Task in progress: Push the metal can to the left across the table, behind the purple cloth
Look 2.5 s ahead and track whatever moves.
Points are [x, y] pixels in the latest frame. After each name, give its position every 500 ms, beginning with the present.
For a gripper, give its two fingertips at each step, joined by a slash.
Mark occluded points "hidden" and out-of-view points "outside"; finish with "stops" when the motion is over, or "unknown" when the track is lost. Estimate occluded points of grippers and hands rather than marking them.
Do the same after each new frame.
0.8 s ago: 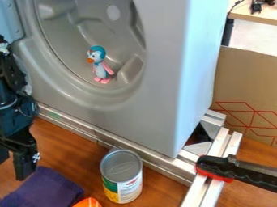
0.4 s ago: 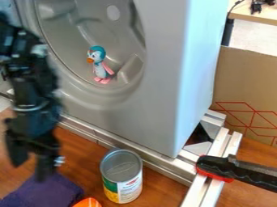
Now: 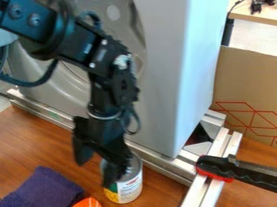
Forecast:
metal can: [122, 176] [122, 176] [122, 176] [115, 174] [80, 161] [41, 146]
black robot gripper: [80, 165]/[107, 186] [119, 178]/[148, 198] [145, 189]/[176, 205] [141, 193]/[171, 205] [95, 180]/[120, 195] [48, 166]/[72, 178]

